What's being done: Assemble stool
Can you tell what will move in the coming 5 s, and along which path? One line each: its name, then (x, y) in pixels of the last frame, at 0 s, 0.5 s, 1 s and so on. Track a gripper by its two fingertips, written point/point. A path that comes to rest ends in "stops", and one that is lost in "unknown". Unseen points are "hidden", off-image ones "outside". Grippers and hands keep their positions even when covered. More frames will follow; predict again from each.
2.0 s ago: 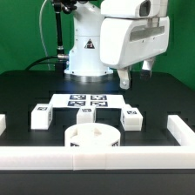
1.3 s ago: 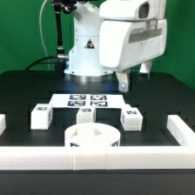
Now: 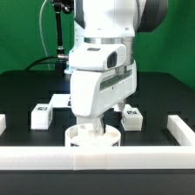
round white stool seat: (93, 140) (93, 139) (93, 139) (93, 139) (90, 140) (87, 140) (87, 140) (113, 140) (136, 140) (148, 140) (156, 140)
gripper: (100, 133)/(115, 121) (101, 128)/(116, 118) (93, 132)/(109, 121) (94, 136)/(110, 124) (93, 137)/(103, 129) (98, 133)/(99, 132) (98, 133)/(99, 132) (122, 132)/(122, 131) (140, 131)/(141, 130) (156, 131)/(156, 131) (163, 132)/(163, 131)

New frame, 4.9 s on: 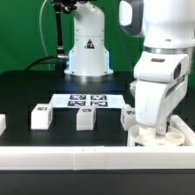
gripper: (163, 132)/(163, 131) (160, 135)/(165, 128) (155, 119)/(166, 108) (125, 110)/(139, 102) (122, 110)/(139, 102) (116, 112)/(142, 106) (116, 111)/(147, 107) (115, 112)/(147, 110) (116, 110)/(147, 109) (117, 108)/(147, 107) (115, 113)/(144, 112)

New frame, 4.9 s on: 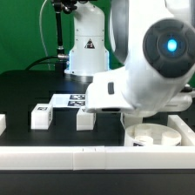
white stool leg with tags: (132, 118) hidden hidden (137, 89) (143, 91) (152, 92) (162, 91) (168, 95) (170, 98) (172, 100) (174, 104)
gripper: (116, 112)/(145, 111) (117, 118)/(144, 117) (124, 117)/(138, 117) (129, 93)/(144, 92) (131, 95)/(148, 94) (141, 87)/(158, 86) (148, 91)/(166, 90) (156, 97)/(174, 95) (162, 102)/(180, 100) (160, 104)/(178, 102) (163, 104)/(181, 102)

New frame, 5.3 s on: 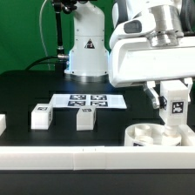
white stool leg with tags: (174, 106) (173, 113) (172, 115) (173, 116) (173, 116) (173, 116) (173, 116) (173, 116) (173, 116) (173, 116) (175, 115)
gripper: (163, 107)/(181, 105) (162, 112)/(179, 111) (162, 115)/(179, 114) (155, 115)/(186, 112) (154, 95)/(188, 92) (154, 95)/(189, 92) (157, 98)/(191, 93) (158, 100)/(193, 96) (162, 101)/outside (158, 107)/(193, 104) (166, 106)/(185, 105)

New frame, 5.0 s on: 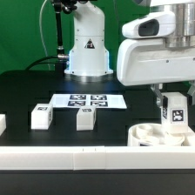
white stool leg with tags: (175, 115) (176, 115) (177, 116) (178, 116) stops
gripper: (166, 106)/(185, 105) (167, 106)/(186, 105) (168, 105)/(187, 107) (171, 104)/(186, 108) (174, 104)/(185, 108) (169, 93)/outside (166, 96)/outside (170, 97)/outside (177, 101)/outside (184, 102)/outside (185, 104)/(193, 96)

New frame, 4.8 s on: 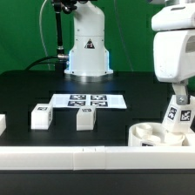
round white stool seat: (156, 139) (156, 139) (156, 139) (156, 139) (154, 139) (153, 138) (151, 135) (152, 134) (153, 133) (154, 134) (154, 135)
white stool leg with tags: (179, 116) (179, 116) (179, 116) (179, 116) (178, 116) (178, 117) (175, 116) (175, 116) (175, 116) (172, 116) (170, 116)
gripper: (185, 103)/outside (186, 105)/(186, 98) (189, 108)/(178, 101) (187, 108)/(175, 103) (180, 108)/(173, 104) (177, 109)/(174, 105) (170, 109)/(177, 106) (168, 107)/(183, 105) (165, 106)/(184, 106) (165, 106)/(183, 108) (166, 105)/(181, 109)

